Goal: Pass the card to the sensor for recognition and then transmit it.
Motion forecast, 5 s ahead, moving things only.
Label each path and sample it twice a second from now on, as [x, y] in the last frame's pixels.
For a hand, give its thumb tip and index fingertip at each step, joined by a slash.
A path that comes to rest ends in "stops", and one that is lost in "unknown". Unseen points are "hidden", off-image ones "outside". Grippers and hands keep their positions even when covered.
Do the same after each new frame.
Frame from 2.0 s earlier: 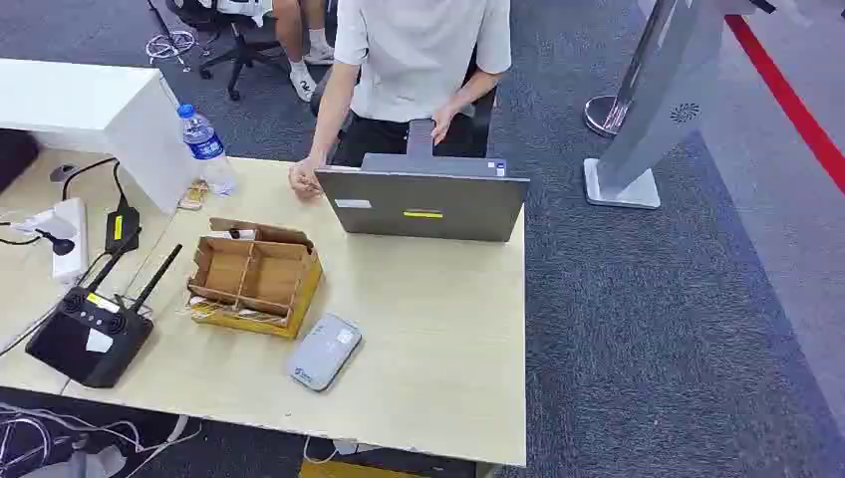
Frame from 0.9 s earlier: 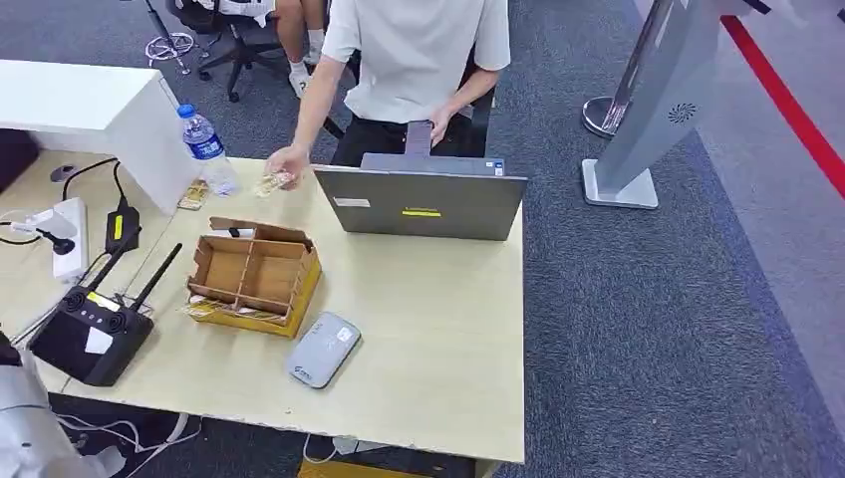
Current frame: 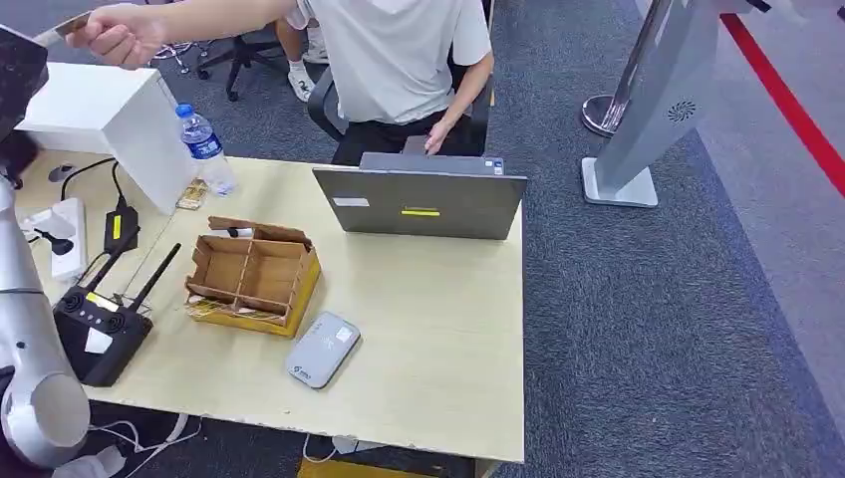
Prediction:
gold patterned card: [66, 28] [53, 4] hidden [181, 81] [295, 255] [342, 278] [333, 299] [324, 320] [323, 333] hidden [334, 222]
dark smartphone: [415, 152] [415, 153] [411, 148] [387, 152] [382, 153] [387, 155] [380, 153] [373, 150] [373, 150] [377, 151] [397, 153]
robot hand: [40, 48]/[32, 36] [65, 9]/[46, 3] outside [161, 95]/[157, 83] [278, 269]/[284, 257] [338, 277]/[345, 267] [330, 298]/[338, 287] [321, 319]/[331, 307] [321, 331]/[331, 320] [327, 336]/[337, 325] [324, 274]/[331, 262]
human hand on the left: [78, 29]/[70, 40] [82, 4]/[78, 16] [227, 36]/[220, 48] [476, 51]/[483, 58] [480, 29]/[489, 36] [479, 43]/[486, 52] [476, 26]/[484, 33] [474, 8]/[483, 14] [477, 25]/[486, 30] [473, 16]/[484, 20] [438, 35]/[443, 39]
human hand on the right: [428, 143]/[429, 154] [426, 144]/[429, 154] [422, 140]/[422, 152] [401, 142]/[401, 153] [398, 143]/[399, 154] [401, 147]/[404, 156] [394, 147]/[399, 155] [387, 148]/[393, 155] [387, 149]/[393, 155] [391, 149]/[397, 156] [410, 146]/[414, 155]

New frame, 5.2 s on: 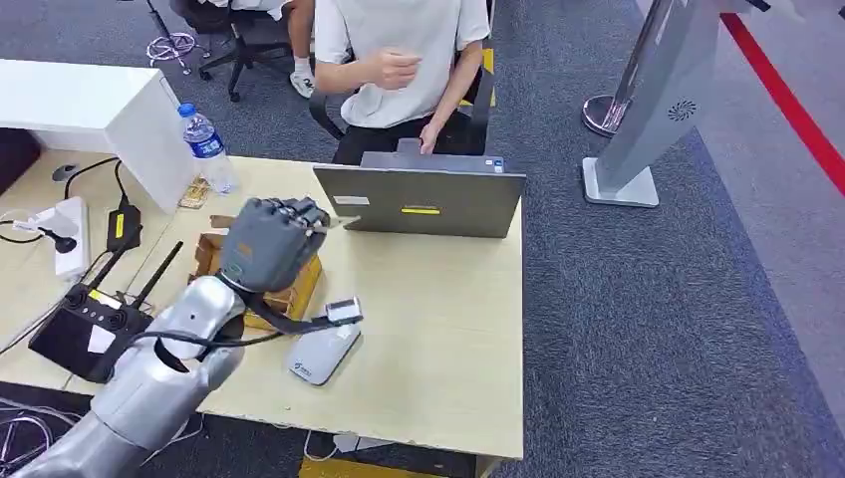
gold patterned card: [334, 222] [220, 67] hidden hidden [299, 190] stops
gold patterned card: hidden [261, 310] [261, 310] [261, 310] [261, 310] [261, 310] [261, 310] [262, 309] [265, 303] [257, 260] [225, 188]
robot hand: [321, 231]/[325, 219] [209, 74]/[202, 58] [227, 107]/[207, 30] [245, 217]/[236, 128] [257, 345]/[271, 271] [253, 331]/[263, 257] [256, 324]/[260, 252] [257, 314]/[260, 279] [258, 305]/[261, 292] [243, 265]/[247, 254] [211, 194]/[213, 184]
human hand on the left: [417, 58]/[419, 63] [207, 78]/[205, 110] [236, 122]/[232, 133] [275, 161]/[263, 168] [312, 189]/[289, 202] [310, 188]/[290, 201] [309, 188]/[292, 200] [309, 188]/[294, 199] [308, 188]/[294, 199] [294, 182]/[284, 193] [238, 137]/[234, 158]

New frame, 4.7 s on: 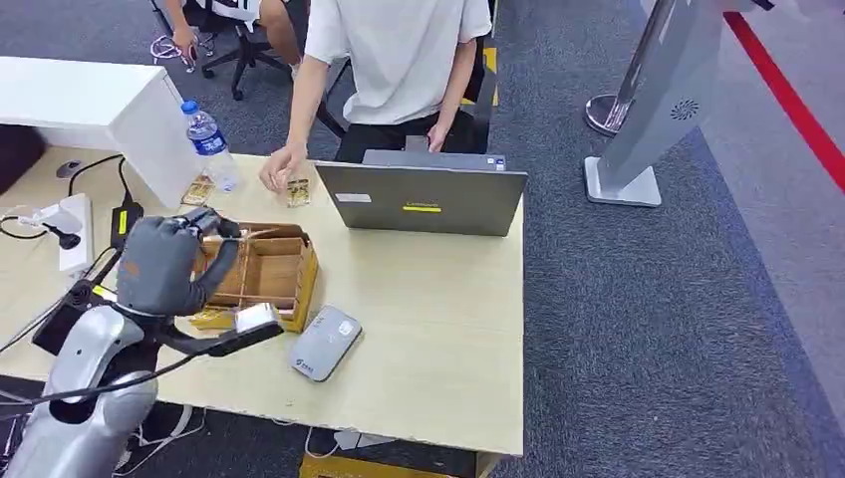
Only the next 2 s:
gold patterned card: [251, 234] [208, 157] [197, 166] [231, 170] [253, 187]
robot hand: [232, 240]/[238, 231] [196, 163]/[196, 152] [190, 170]/[189, 158] [194, 197]/[158, 131] outside
human hand on the left: [285, 177]/[277, 189] [207, 111]/[205, 138] [204, 159]/[200, 180] [223, 169]/[230, 186] [243, 178]/[237, 194]

